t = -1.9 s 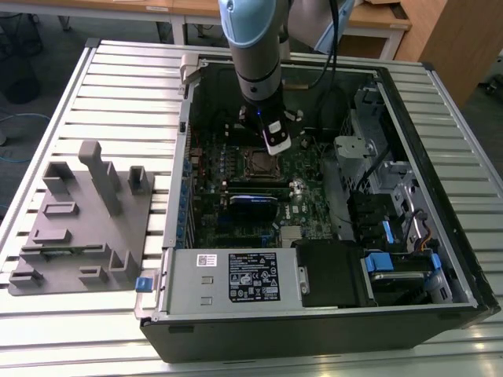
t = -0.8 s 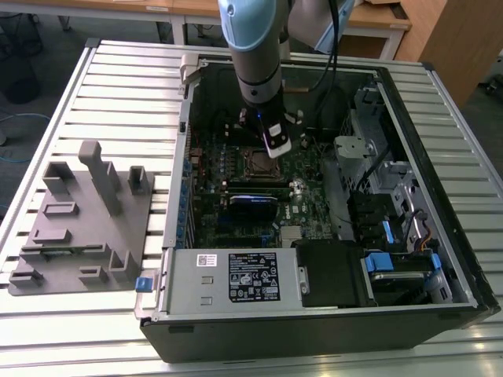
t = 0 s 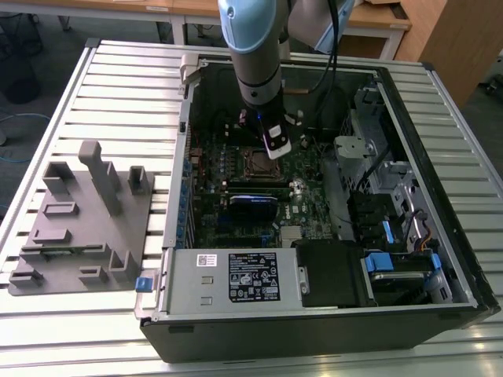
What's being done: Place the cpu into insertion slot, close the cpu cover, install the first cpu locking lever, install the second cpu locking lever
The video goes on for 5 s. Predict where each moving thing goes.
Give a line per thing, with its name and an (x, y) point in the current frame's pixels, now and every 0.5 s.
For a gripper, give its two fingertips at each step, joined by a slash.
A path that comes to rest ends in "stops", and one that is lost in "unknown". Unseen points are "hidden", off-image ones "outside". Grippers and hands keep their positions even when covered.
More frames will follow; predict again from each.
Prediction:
black robot gripper: (266, 151)/(269, 151) (266, 151)/(269, 151) (266, 152)/(269, 152) (266, 151)/(269, 151) (266, 148)/(270, 148) (268, 142)/(271, 142) (268, 141)/(271, 141) (267, 143)/(271, 143) (267, 145)/(270, 145) (265, 147)/(268, 147) (263, 149)/(266, 149)

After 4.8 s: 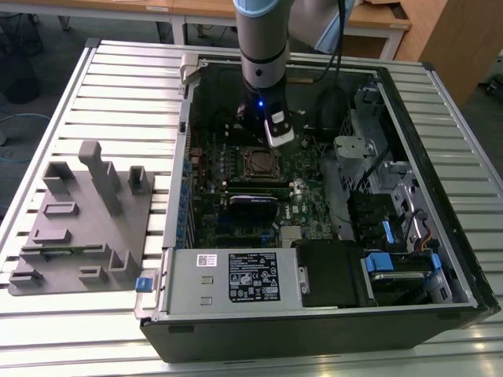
black robot gripper: (263, 148)/(266, 148) (262, 150)/(265, 150) (261, 152)/(264, 152) (261, 152)/(264, 152) (260, 153)/(263, 153) (260, 154)/(263, 154) (260, 155)/(263, 155) (260, 156)/(263, 156) stops

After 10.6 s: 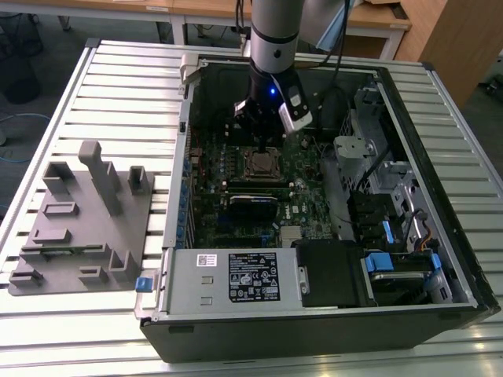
black robot gripper: (259, 153)/(263, 153) (260, 151)/(263, 151) (260, 151)/(263, 151) (260, 151)/(263, 151) (260, 155)/(263, 155) (260, 157)/(263, 157) (261, 158)/(264, 158) (261, 159)/(264, 159) (261, 161)/(264, 161) (261, 163)/(264, 163) (261, 166)/(265, 166)

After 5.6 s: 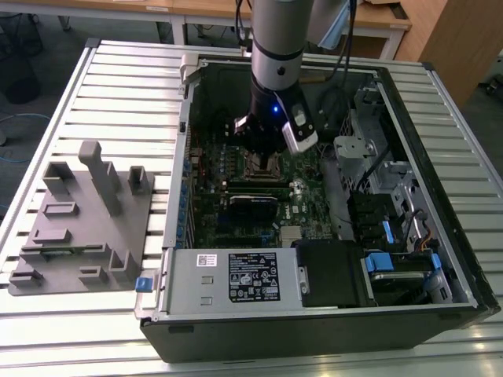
black robot gripper: (262, 169)/(265, 169) (260, 171)/(264, 171) (259, 173)/(262, 173) (257, 176)/(260, 176) (257, 176)/(260, 176) (257, 176)/(260, 176) (256, 176)/(259, 176) (255, 177)/(258, 177) (253, 178)/(257, 178) stops

